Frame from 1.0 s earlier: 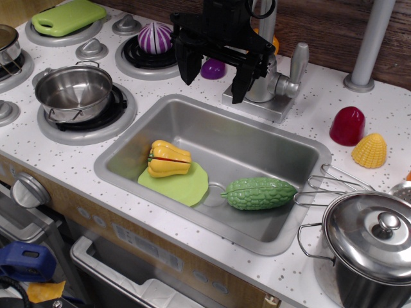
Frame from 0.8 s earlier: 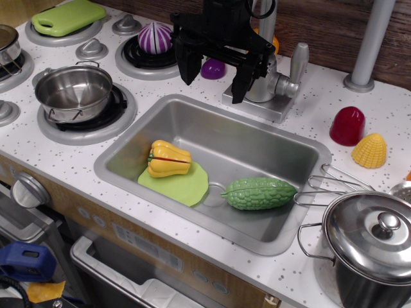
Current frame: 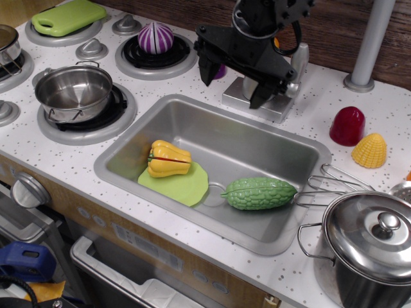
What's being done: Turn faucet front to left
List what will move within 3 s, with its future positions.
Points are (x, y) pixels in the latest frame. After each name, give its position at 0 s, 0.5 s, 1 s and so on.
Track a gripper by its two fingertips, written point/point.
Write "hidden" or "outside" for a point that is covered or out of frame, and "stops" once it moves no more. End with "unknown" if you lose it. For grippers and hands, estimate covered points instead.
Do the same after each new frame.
silver faucet spout: (254, 26) (254, 26) (254, 24) (246, 20) (239, 15) stops
black robot gripper: (207, 85)/(252, 108) (206, 61)/(250, 83) (213, 53)/(245, 67) (192, 50)/(216, 62) (161, 42)/(177, 54) (167, 31)/(178, 38) (173, 20)/(179, 22)

